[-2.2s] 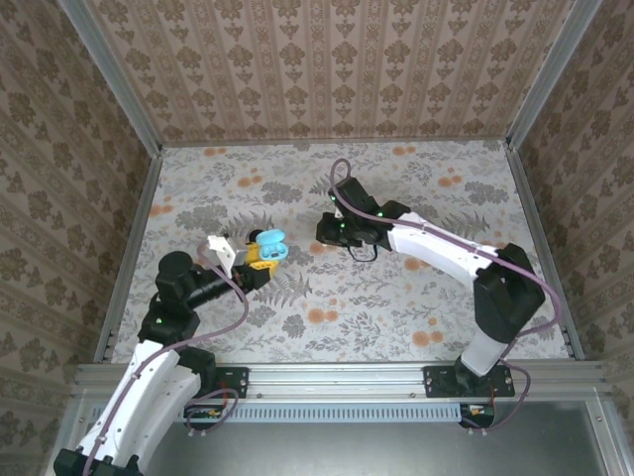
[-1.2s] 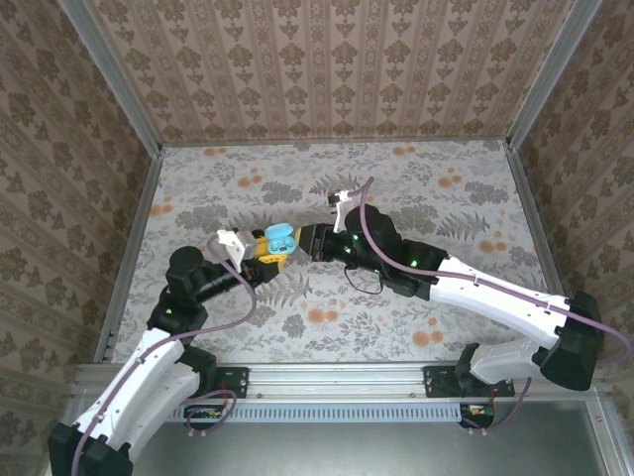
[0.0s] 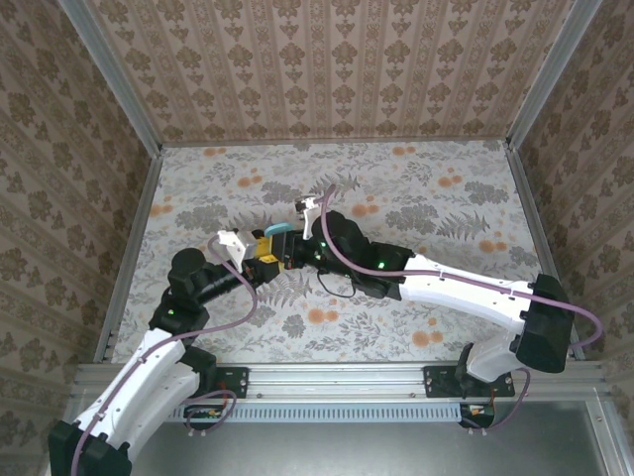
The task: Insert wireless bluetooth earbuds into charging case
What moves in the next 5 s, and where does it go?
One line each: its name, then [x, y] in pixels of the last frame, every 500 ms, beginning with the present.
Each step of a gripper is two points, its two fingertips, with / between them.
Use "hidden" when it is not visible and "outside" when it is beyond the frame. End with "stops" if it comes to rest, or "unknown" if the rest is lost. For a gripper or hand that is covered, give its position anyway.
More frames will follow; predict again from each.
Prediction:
robot's right gripper: [270, 239]/[274, 238] [269, 239]/[273, 238] [267, 238]/[271, 237] [267, 239]/[274, 238] [274, 238]/[285, 236] [304, 226]/[315, 224] [360, 229]/[372, 231] [375, 240]/[387, 242] [376, 234]/[382, 235] [379, 239]/[383, 240] [371, 260]/[376, 261]

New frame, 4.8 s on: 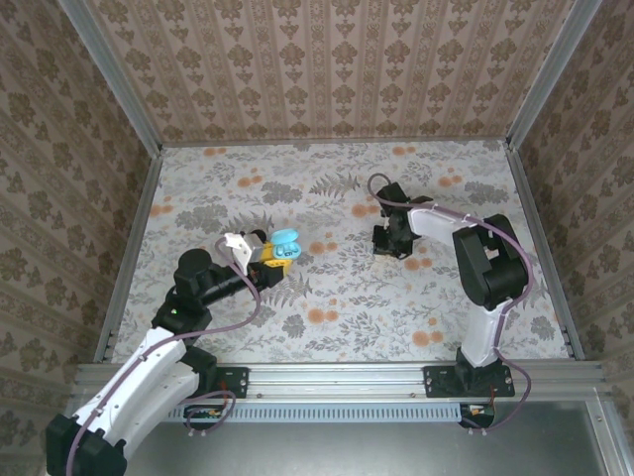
light blue earbud: hidden [371, 250] hidden hidden hidden hidden hidden hidden hidden [357, 249] [356, 249]
robot's right gripper: [379, 253]/[383, 254] [361, 250]/[370, 251] [364, 248]/[372, 242] [365, 248]/[373, 241] [367, 252]/[375, 245] [368, 254]/[375, 248] [369, 253]/[374, 248] [360, 253]/[366, 250] [354, 255]/[362, 253] [349, 251]/[362, 247] [349, 242]/[361, 238]

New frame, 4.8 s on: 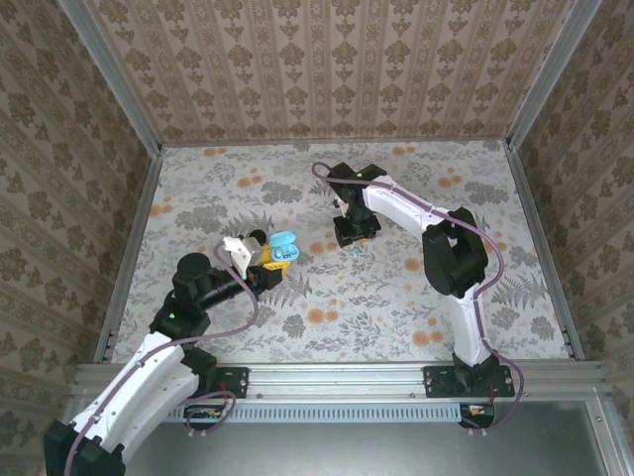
light blue earbud: [356, 249] [356, 249] [354, 250] [354, 250] [354, 250] hidden hidden [301, 244] [296, 253] stops
robot's right gripper: [346, 244]/[359, 240] [347, 247]/[360, 245] [347, 251]/[359, 251] [348, 250]/[357, 250] [350, 251]/[355, 250] [342, 234]/[346, 234] [318, 229]/[320, 228] [304, 241]/[305, 240] [298, 250]/[300, 249] stops

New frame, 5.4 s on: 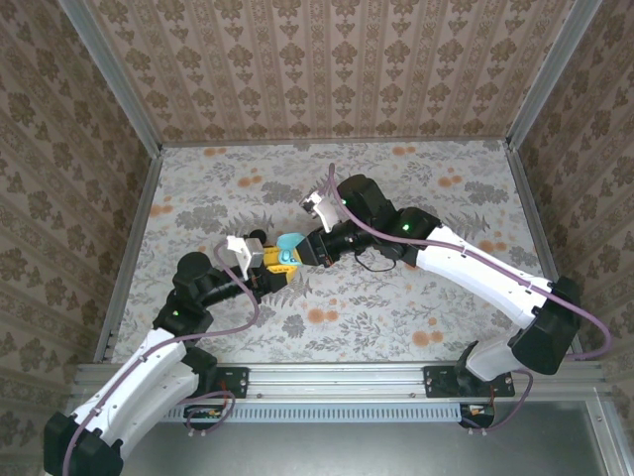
light blue charging case: [291, 249] [292, 249] [296, 250] [303, 247] [313, 242] [326, 241] [333, 239] [332, 234] [330, 231] [337, 229] [326, 249]
light blue earbud: [285, 256] [286, 256] [290, 256] [297, 253] [306, 247] [319, 246] hidden hidden hidden hidden hidden
light blue earbud: [293, 255] hidden hidden hidden [321, 246] [332, 247] hidden hidden hidden hidden hidden
robot's left gripper: [290, 255]/[295, 264] [291, 255]/[296, 264] [294, 255]/[299, 265] [303, 253]/[307, 263] [311, 246]/[315, 256] [324, 245]/[327, 256] [332, 239]/[335, 250] [332, 233]/[335, 244] [329, 228]/[334, 242] [295, 234]/[313, 263] [258, 248]/[284, 265]
robot's right gripper: [293, 253]/[297, 250] [292, 255]/[299, 249] [298, 253]/[309, 246] [312, 240]/[323, 232] [323, 238]/[335, 233] [340, 220]/[353, 219] [333, 231]/[346, 231] [331, 229]/[340, 233] [330, 224]/[333, 227] [337, 221]/[342, 225] [322, 240]/[327, 244]

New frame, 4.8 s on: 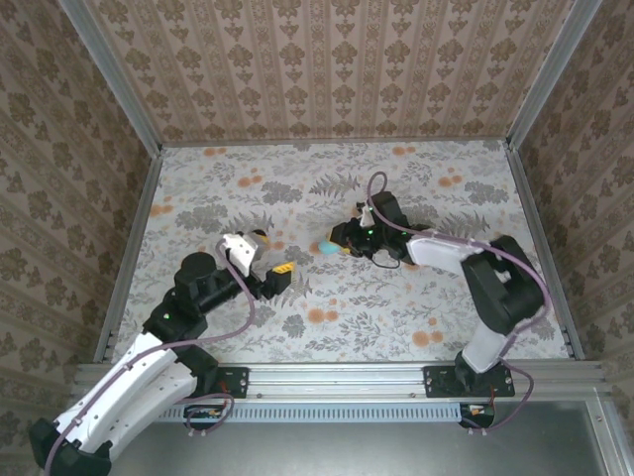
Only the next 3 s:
robot's left gripper: [267, 241]/[292, 262] [251, 250]/[279, 266] [213, 240]/[250, 246] [192, 245]/[229, 244] [194, 235]/[228, 235] [193, 221]/[227, 221] [193, 223]/[227, 222]
robot's right gripper: [329, 238]/[334, 242] [320, 243]/[329, 249] [356, 221]/[374, 227] [427, 232]/[463, 237] [432, 223]/[467, 225] [427, 221]/[462, 222] [427, 219]/[461, 220]

